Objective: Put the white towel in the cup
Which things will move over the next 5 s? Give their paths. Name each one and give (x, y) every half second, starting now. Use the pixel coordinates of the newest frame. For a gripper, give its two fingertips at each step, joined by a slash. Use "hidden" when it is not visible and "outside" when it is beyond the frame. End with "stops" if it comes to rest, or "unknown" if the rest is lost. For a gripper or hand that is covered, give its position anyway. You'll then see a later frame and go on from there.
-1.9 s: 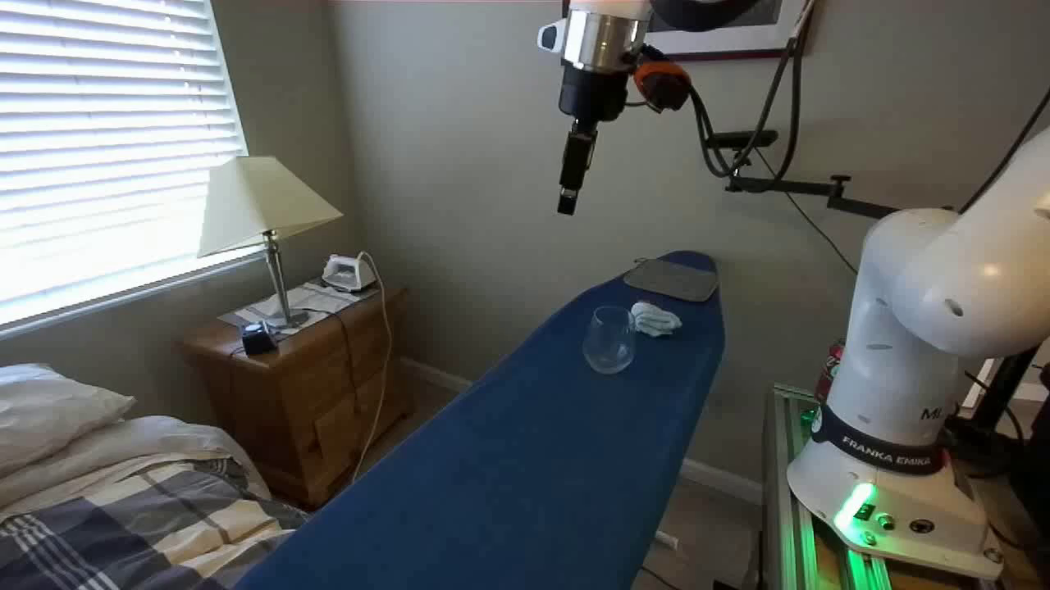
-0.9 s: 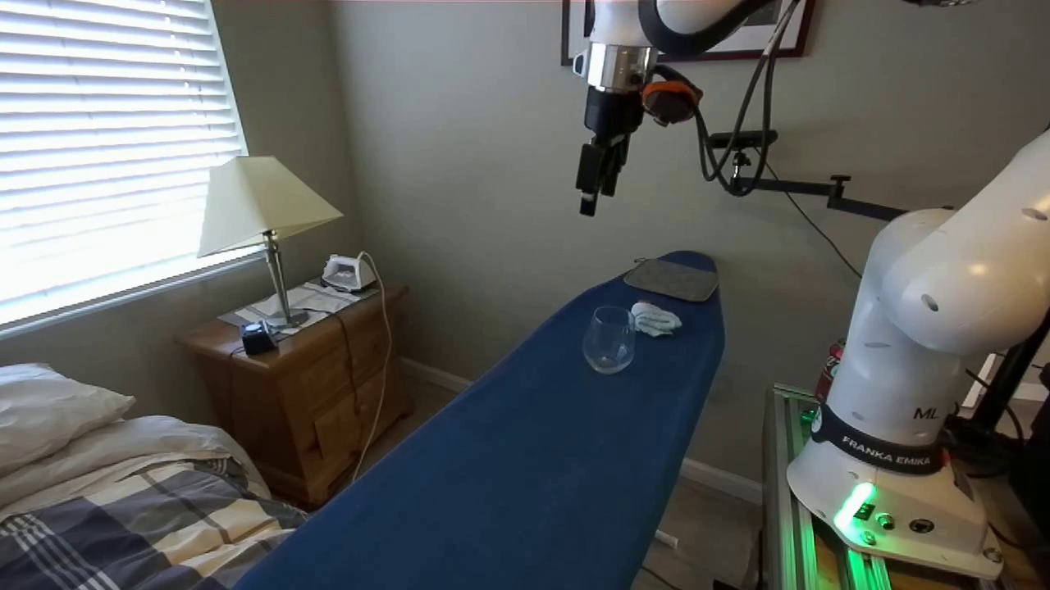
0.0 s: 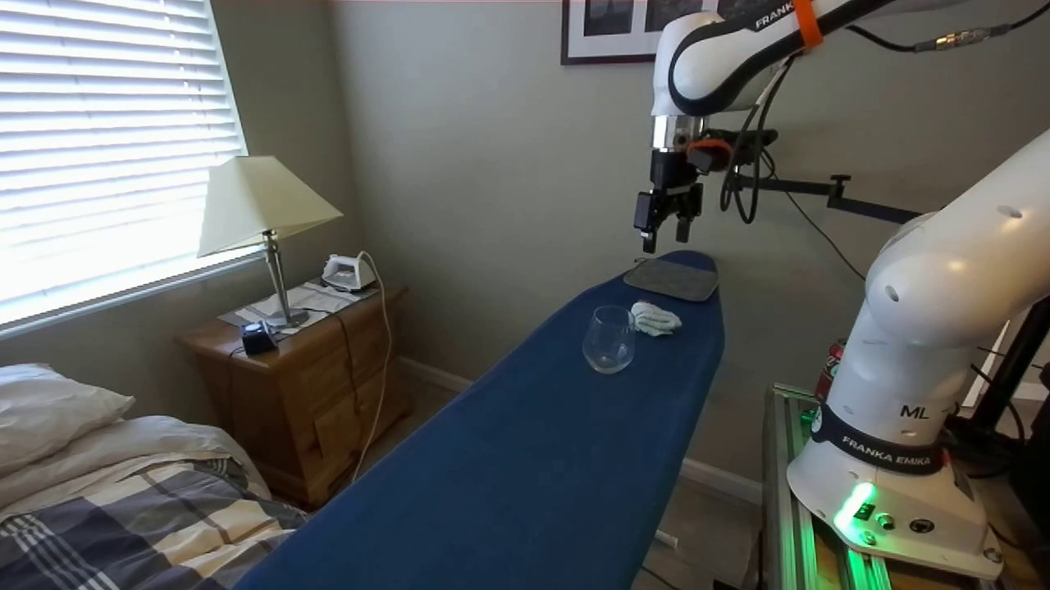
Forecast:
white towel: (655, 320) (655, 320) (655, 320) (655, 320) (650, 317) (646, 315) (642, 313) (633, 302) (625, 282) (618, 262) (615, 267)
gripper: (681, 241)/(651, 252) (682, 258)/(649, 268) (681, 283)/(649, 293) (673, 296)/(642, 306) (658, 308)/(635, 315) (645, 314)/(633, 317) (638, 313)/(634, 313) (631, 295)/(627, 296) (622, 264)/(619, 265) (617, 245)/(613, 246) (612, 261)/(610, 262)

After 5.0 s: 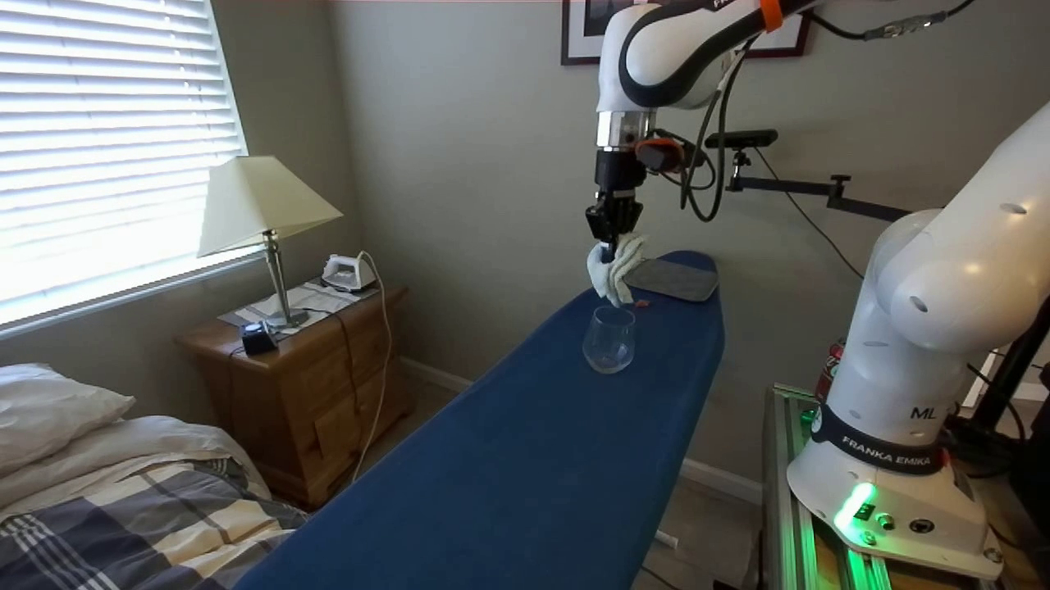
white towel: (615, 267) (618, 286) (615, 294) (616, 303) (618, 309) stops
gripper: (612, 261)/(610, 262) (617, 279)/(614, 280) (610, 289)/(607, 290) (612, 299)/(609, 300) (616, 305)/(613, 307) (613, 311)/(610, 312) (614, 313)/(611, 315) (614, 313)/(610, 315) (617, 309)/(606, 314) (623, 299)/(598, 311) (621, 284)/(594, 297)

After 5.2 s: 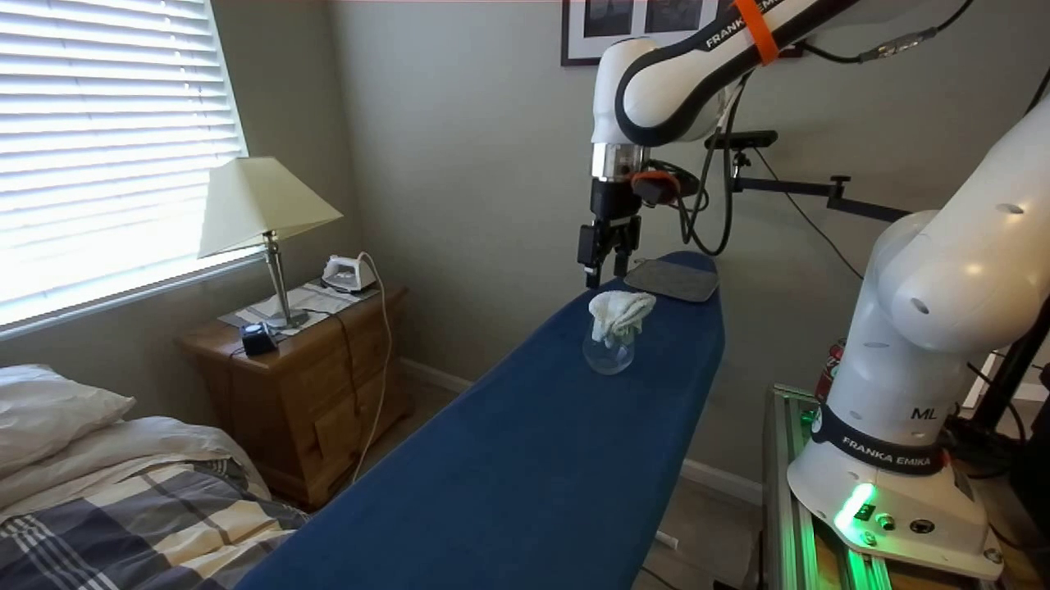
white towel: (619, 315) (619, 315) (619, 315) (620, 315) (620, 317) (618, 319) (617, 323) (617, 327) (617, 329) (617, 331) (615, 339)
gripper: (620, 275)/(594, 287) (617, 276)/(605, 282) (614, 285)/(613, 285) (618, 291)/(618, 291) (626, 301)/(626, 301) (624, 312)/(624, 312) (623, 319)/(623, 319) (626, 323)/(626, 324) (624, 322)/(623, 322) (624, 324)/(624, 324) (622, 331)/(622, 331)

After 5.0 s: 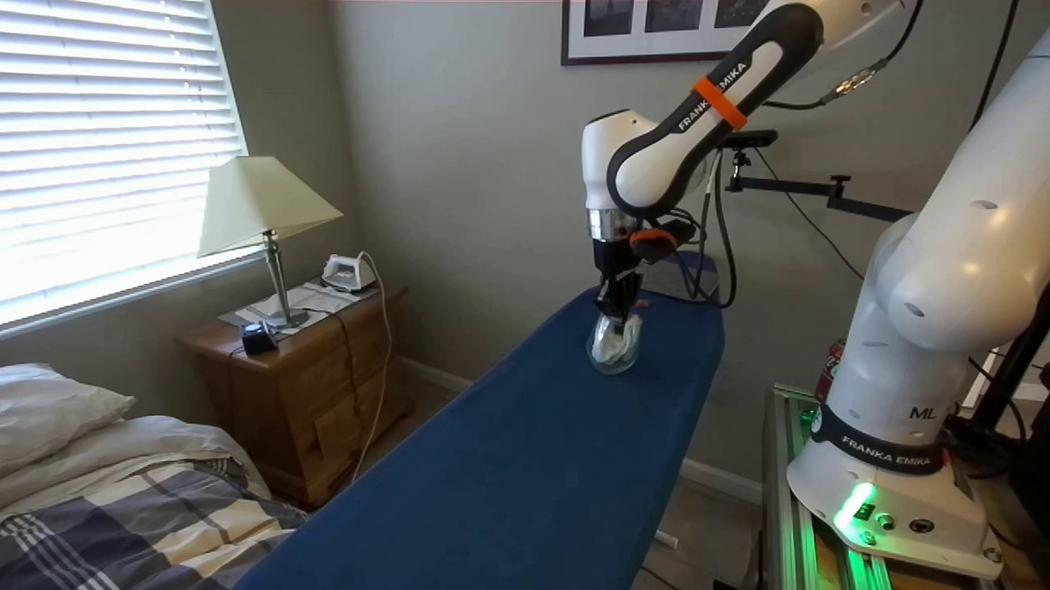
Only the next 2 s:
gripper: (622, 331)/(622, 331) (617, 322)/(617, 322) (612, 303)/(611, 304) (620, 277)/(605, 287) (627, 258)/(603, 275)

